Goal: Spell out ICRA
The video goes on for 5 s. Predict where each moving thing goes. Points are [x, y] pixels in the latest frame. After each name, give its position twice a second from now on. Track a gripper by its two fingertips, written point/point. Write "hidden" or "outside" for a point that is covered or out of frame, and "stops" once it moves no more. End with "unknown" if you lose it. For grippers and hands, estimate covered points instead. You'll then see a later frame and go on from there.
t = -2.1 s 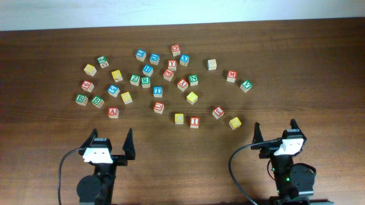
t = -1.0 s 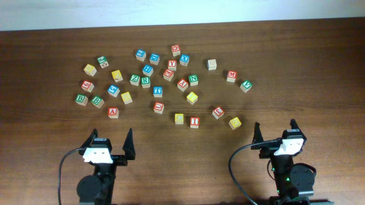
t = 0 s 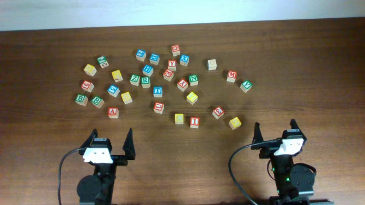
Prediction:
robot's left gripper: [97, 130]/[127, 129] [111, 123]/[142, 132] [107, 112]/[142, 134] [129, 90]/[154, 113] [137, 101]/[164, 102] [152, 116]/[182, 113] [185, 120]/[213, 120] [183, 119]/[211, 121] [187, 116]/[206, 116] [191, 115]/[211, 117] [187, 124]/[204, 125]

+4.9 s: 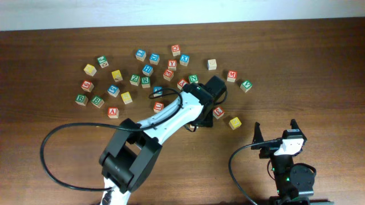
red letter I block: [194, 122] hidden hidden hidden hidden hidden [150, 127] [155, 133] [159, 137] stops
robot's left gripper: [187, 120]/[205, 122] [191, 124]/[202, 125] [193, 124]/[202, 125] [196, 122]/[202, 123] [196, 105]/[202, 106] [151, 78]/[158, 77] [148, 136]/[154, 135] [154, 136]/[160, 135] [153, 139]/[161, 139] [156, 140]/[163, 140] [151, 136]/[166, 135]

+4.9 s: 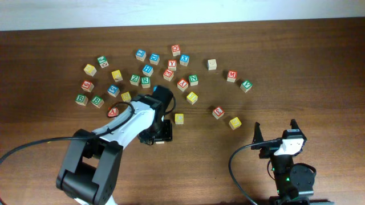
yellow letter C block: [179, 118] [179, 118] [179, 118] [179, 118] [179, 118] [179, 118] [176, 126] hidden hidden [175, 141] hidden
robot's left gripper: [151, 141]/[167, 140] [167, 106]/[182, 105] [172, 119]/[185, 119] [175, 119]/[184, 119] [175, 119]/[184, 119] [177, 119]/[182, 119] [173, 127]/[179, 127] [172, 130]/[180, 131] [175, 139]/[182, 139] [170, 141]/[177, 141] [169, 138]/[175, 138]

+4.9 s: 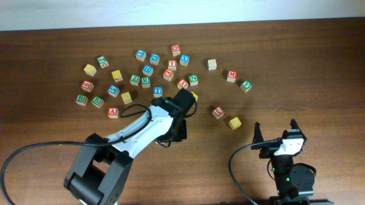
robot's left gripper: [168, 138]/[175, 138] [170, 139]/[176, 138] [172, 139]/[179, 139] [172, 139]/[179, 139] [173, 139]/[179, 139] [170, 139]/[182, 138] [169, 134]/[183, 134] [154, 96]/[171, 93] [81, 97]/[113, 79] [82, 96]/[112, 81] [100, 97]/[129, 84]

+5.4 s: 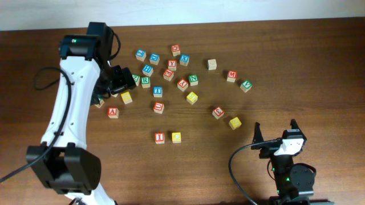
robot's left gripper: [101, 101]/[130, 89] [113, 100]/[143, 92] [102, 113]/[129, 102] [73, 123]/[96, 102] [67, 121]/[90, 100] stops
robot's right gripper: [257, 123]/[287, 122] [257, 123]/[287, 122] [257, 123]/[287, 122] [257, 123]/[287, 122] [257, 123]/[287, 122] [227, 147]/[245, 128] [245, 160]/[264, 127] [207, 56]/[218, 24] [142, 49]/[164, 36] [128, 81]/[153, 76] [136, 81]/[154, 78]

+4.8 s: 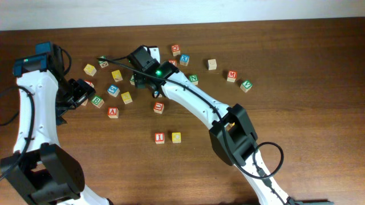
green letter R block: hidden hidden hidden hidden hidden [193, 137] [187, 141] [187, 142] hidden hidden [190, 137]
robot's right gripper: [139, 77]/[157, 75] [136, 82]/[151, 79] [143, 81]/[153, 79] [145, 81]/[151, 79] [185, 71]/[194, 69] [187, 125]/[194, 123] [184, 135]/[191, 135] [181, 146]/[198, 137] [182, 147]/[194, 141] [185, 145]/[192, 142] [185, 134]/[191, 138]

